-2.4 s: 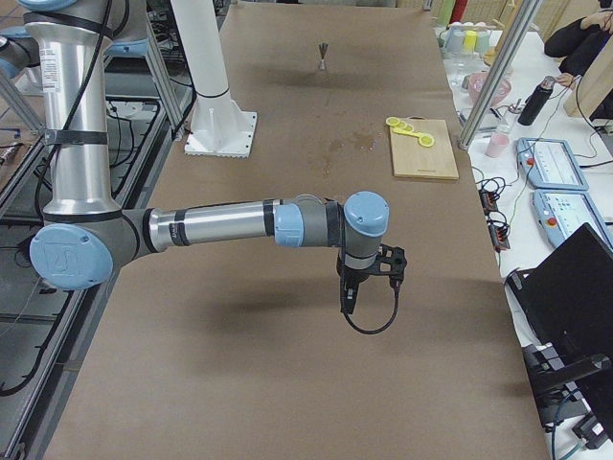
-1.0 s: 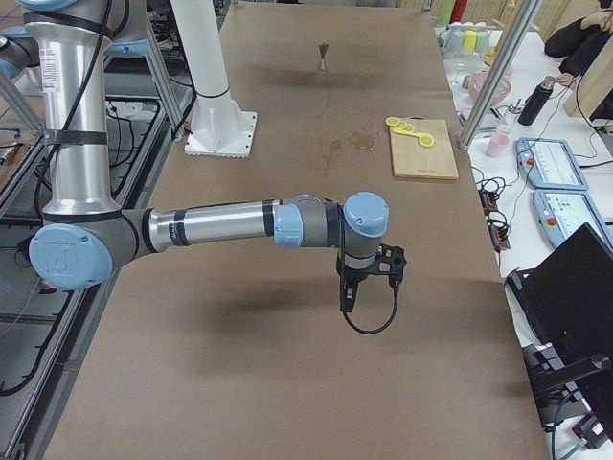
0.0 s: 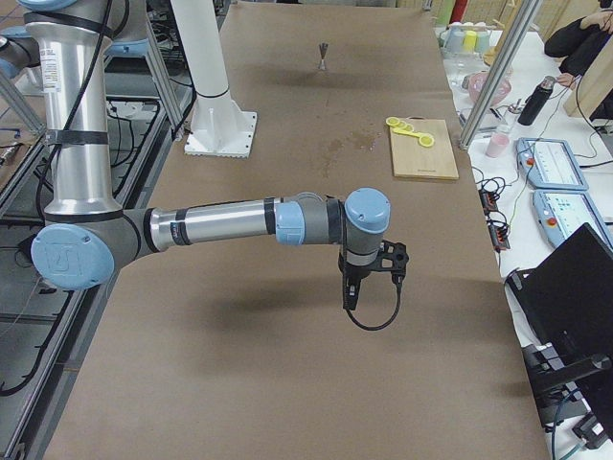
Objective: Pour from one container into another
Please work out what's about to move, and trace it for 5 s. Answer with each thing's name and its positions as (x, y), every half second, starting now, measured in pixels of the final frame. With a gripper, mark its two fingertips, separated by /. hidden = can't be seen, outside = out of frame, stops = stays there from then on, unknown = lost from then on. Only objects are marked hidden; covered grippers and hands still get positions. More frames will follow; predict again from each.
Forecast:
robot's right gripper: (352, 273)/(349, 305) (355, 271)/(352, 303) (355, 271)/(352, 303) (354, 271)/(352, 303) (357, 271)/(355, 303) (369, 272)/(373, 304) (379, 277)/(390, 308) (386, 252)/(403, 279) (390, 212)/(413, 234) (372, 192)/(398, 206) (348, 182)/(374, 191)

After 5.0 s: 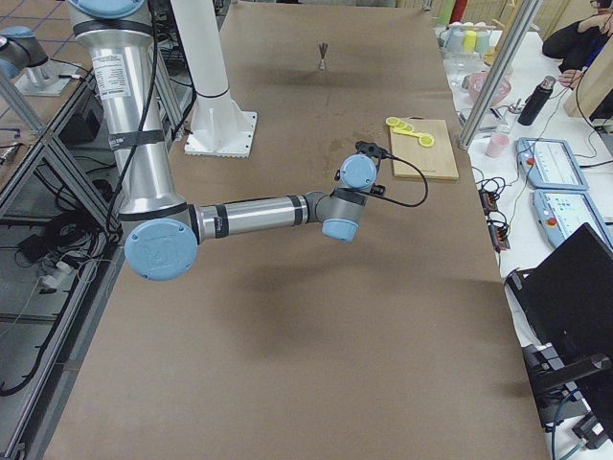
robot's left gripper: outside outside outside outside outside (350, 3)/(343, 10) (335, 17)/(328, 22) (325, 18)/(316, 24) (321, 21)/(311, 27) (318, 21)/(308, 26) (317, 24)/(308, 31)
robot's right gripper: (349, 182)/(375, 192) (332, 189)/(359, 195) (328, 199)/(354, 203) (324, 209)/(350, 210) (322, 214)/(347, 214) (331, 212)/(356, 212) (332, 209)/(357, 209) (330, 208)/(355, 208) (329, 207)/(353, 207) (329, 208)/(350, 208) (335, 208)/(348, 208)

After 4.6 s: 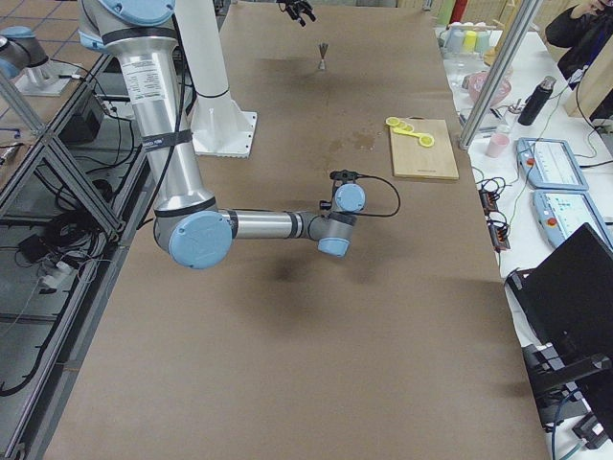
robot's left gripper: (318, 21)/(308, 26) (318, 24)/(309, 31) (316, 28)/(307, 35) (316, 33)/(308, 40) (316, 37)/(308, 44) (313, 46)/(307, 52) (310, 47)/(305, 54) (310, 51)/(306, 59) (317, 54)/(315, 63) (326, 52)/(325, 60) (329, 51)/(329, 59)
robot's right gripper: (330, 208)/(349, 208) (335, 208)/(348, 208) (343, 206)/(356, 207) (358, 204)/(372, 204) (361, 199)/(375, 199) (362, 178)/(376, 178) (356, 162)/(370, 163) (347, 158)/(361, 160) (343, 155)/(357, 157) (341, 153)/(355, 156) (339, 150)/(353, 152)

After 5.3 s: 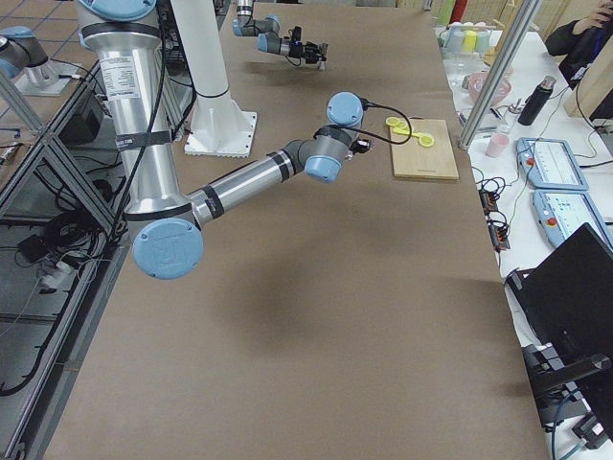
small clear glass cup: (347, 151) (347, 150) (346, 146) (342, 136) (341, 131) (344, 124) (351, 115) (358, 105) (365, 97) (373, 92) (375, 88)
metal jigger: (323, 57) (323, 54) (325, 55) (332, 68) hidden hidden hidden hidden hidden (359, 97) (363, 95)
robot's left gripper: (329, 53)/(329, 60) (330, 54)/(330, 57) (331, 56)/(331, 59) (340, 70)/(339, 73) (347, 82)/(346, 85) (361, 88)/(360, 92) (367, 90)/(366, 94) (369, 95)/(367, 99) (369, 96)/(368, 100) (369, 98)/(368, 102) (372, 93)/(370, 97)
robot's right gripper: (340, 149)/(354, 152) (340, 149)/(355, 152) (341, 145)/(356, 147) (335, 133)/(350, 136) (332, 127)/(347, 130) (338, 123)/(352, 126) (346, 116)/(361, 117) (351, 111)/(366, 111) (358, 100)/(372, 101) (367, 96)/(380, 96) (369, 94)/(383, 94)

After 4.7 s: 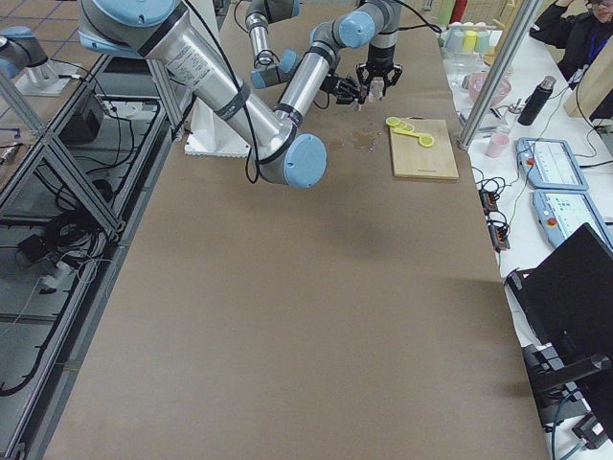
robot's left gripper: (369, 96)/(368, 100) (375, 91)/(374, 95) stops
robot's right gripper: (369, 95)/(383, 95) (368, 93)/(382, 93) (366, 89)/(379, 89) (370, 84)/(383, 85) (374, 85)/(387, 87) (373, 84)/(386, 85) stops

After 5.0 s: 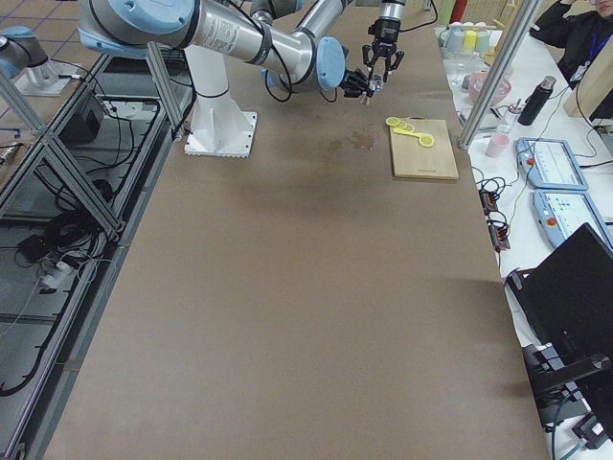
small clear glass cup: (375, 81) (375, 81) (374, 81) (373, 81) (375, 78) (379, 75) (385, 72) (393, 72) (393, 81) (393, 91) (394, 98)
robot's right gripper: (371, 81)/(383, 83) (373, 82)/(385, 85) (370, 82)/(383, 84) (368, 78)/(381, 80) (368, 79)/(380, 81) (370, 74)/(383, 76) (380, 73)/(393, 74) (388, 72)/(401, 72) (395, 72)/(408, 72) (395, 88)/(409, 89) (380, 109)/(394, 110)

